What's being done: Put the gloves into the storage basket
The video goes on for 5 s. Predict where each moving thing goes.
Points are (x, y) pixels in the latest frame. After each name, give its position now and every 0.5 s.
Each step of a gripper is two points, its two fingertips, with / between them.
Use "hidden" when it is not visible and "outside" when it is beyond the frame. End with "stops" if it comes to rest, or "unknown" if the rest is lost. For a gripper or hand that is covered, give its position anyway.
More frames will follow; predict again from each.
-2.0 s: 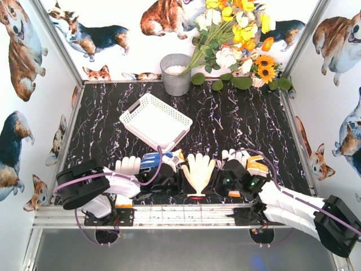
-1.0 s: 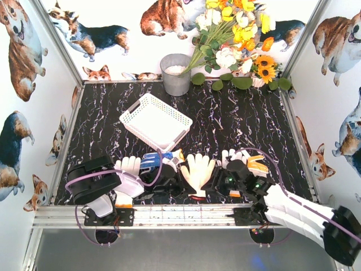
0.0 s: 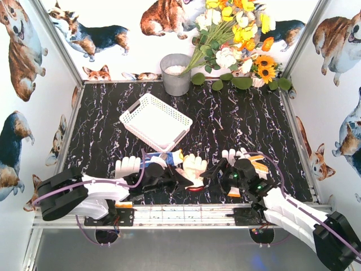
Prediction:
cream gloves with red cuffs: (193, 172) (193, 171) (193, 171) (195, 170) (198, 170) (199, 170) (199, 172) (200, 172) (201, 168) (190, 146) (178, 136)
robot's left gripper: (193, 184)/(193, 184) (194, 182)/(194, 182) (195, 181)/(195, 181) (199, 177)/(199, 177) (202, 174)/(202, 174) (202, 176)/(202, 176) (200, 179)/(200, 179) (196, 180)/(200, 174) (198, 174)/(199, 172) (188, 154)/(188, 154) (171, 143)/(171, 143)
robot's right gripper: (200, 175)/(208, 187) (195, 175)/(201, 187) (194, 169)/(199, 182) (197, 165)/(201, 179) (197, 165)/(200, 179) (200, 163)/(200, 170) (200, 164)/(200, 167) (201, 165)/(201, 165) (200, 161)/(200, 161) (189, 140)/(189, 140) (166, 131)/(166, 131)

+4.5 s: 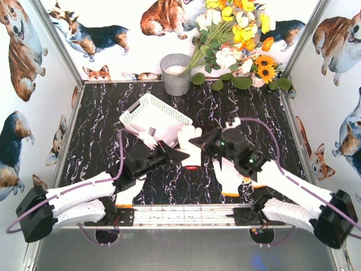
cream gloves with red cuffs: (190, 146) (179, 136) (167, 126) (156, 116) (158, 119) (158, 124) (158, 131) (158, 131) (158, 130) (158, 127) (159, 125)
robot's left gripper: (189, 155)/(189, 155) (172, 143)/(172, 143) (162, 133)/(162, 133) (158, 123)/(158, 123) (160, 122)/(160, 122) (161, 128)/(167, 126) (155, 123)/(166, 119) (157, 126)/(162, 123) (154, 123)/(161, 121) (141, 117)/(154, 112) (122, 132)/(140, 126)
robot's right gripper: (190, 141)/(190, 141) (167, 131)/(167, 132) (155, 125)/(155, 125) (152, 114)/(152, 114) (152, 114)/(152, 114) (156, 120)/(156, 120) (159, 124)/(159, 124) (160, 122)/(160, 122) (158, 120)/(161, 120) (155, 109)/(165, 107) (174, 108)/(187, 106)

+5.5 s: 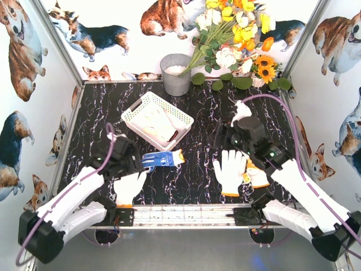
white glove with yellow palm: (128, 180) (128, 180) (128, 180) (129, 180) (134, 181) (173, 179) (208, 174) (204, 181) (202, 183) (201, 182) (198, 180)
robot's left gripper: (129, 173)/(142, 168) (135, 183)/(145, 182) (138, 184)/(141, 184) (139, 184)/(139, 184) (144, 179)/(144, 179) (180, 173)/(180, 173) (171, 186)/(180, 183) (170, 176)/(180, 175) (191, 181)/(195, 181) (190, 182)/(193, 182) (182, 178)/(192, 178)
robot's right gripper: (208, 138)/(221, 137) (208, 149)/(220, 150) (210, 151)/(221, 152) (210, 151)/(221, 153) (210, 155)/(220, 157) (210, 156)/(221, 158) (216, 155)/(227, 157) (214, 165)/(222, 167) (213, 176)/(216, 176) (210, 171)/(212, 172) (205, 167)/(211, 169)

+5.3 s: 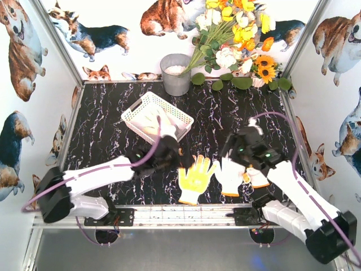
white glove with orange-yellow palm: (255, 169) (255, 169) (255, 169) (241, 157) (217, 146) (194, 150) (189, 153) (190, 164) (200, 168) (204, 167) (204, 167)
robot's left gripper: (177, 159)/(194, 160) (124, 129)/(143, 127) (118, 138)/(137, 137) (120, 137)/(139, 136) (136, 138)/(151, 139) (162, 144)/(173, 151) (181, 147)/(185, 156) (179, 159)/(179, 159) (162, 176)/(176, 174) (171, 171)/(184, 173) (179, 169)/(193, 174)
robot's right gripper: (220, 153)/(234, 159) (244, 161)/(259, 173) (244, 170)/(255, 179) (246, 165)/(247, 165) (216, 145)/(216, 145) (194, 156)/(194, 156) (192, 159)/(192, 159) (191, 166)/(191, 166) (205, 172)/(218, 175) (216, 169)/(229, 173) (215, 173)/(226, 180)

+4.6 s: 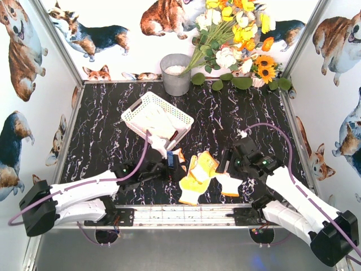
robot's left gripper: (173, 171)/(186, 173) (179, 169)/(193, 174) (181, 169)/(196, 179) (189, 164)/(207, 174) (196, 166)/(214, 175) (201, 168)/(210, 172) (222, 176)/(222, 176) (202, 185)/(202, 185) (193, 186)/(194, 186) (186, 181)/(191, 180) (189, 178)/(189, 178)
robot's right gripper: (217, 171)/(230, 175) (214, 173)/(224, 180) (214, 170)/(215, 171) (212, 160)/(212, 160) (212, 156)/(212, 156) (213, 157)/(213, 157) (227, 155)/(227, 155) (208, 153)/(215, 157) (209, 170)/(215, 175) (200, 176)/(205, 182) (206, 176)/(211, 181)

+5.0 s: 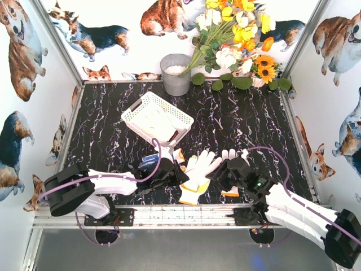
white glove with orange-yellow palm: (200, 171) (200, 171) (200, 171) (199, 170) (198, 170) (197, 169) (198, 169) (196, 169) (193, 167) (191, 172) (191, 177)
robot's left gripper: (189, 178)/(189, 178) (187, 179)/(188, 179) (188, 181)/(188, 180) (188, 177)/(188, 177) (187, 176)/(187, 176) (187, 177)/(187, 177) (187, 178)/(187, 178) (186, 177)/(186, 177) (185, 173)/(185, 173) (187, 185)/(187, 185) (187, 192)/(187, 192)
robot's right gripper: (207, 176)/(212, 181) (211, 179)/(214, 181) (212, 176)/(215, 178) (215, 170)/(215, 170) (211, 171)/(214, 173) (209, 171)/(213, 173) (216, 168)/(218, 169) (215, 166)/(215, 166) (208, 156)/(208, 156) (204, 157)/(204, 157) (205, 161)/(205, 161)

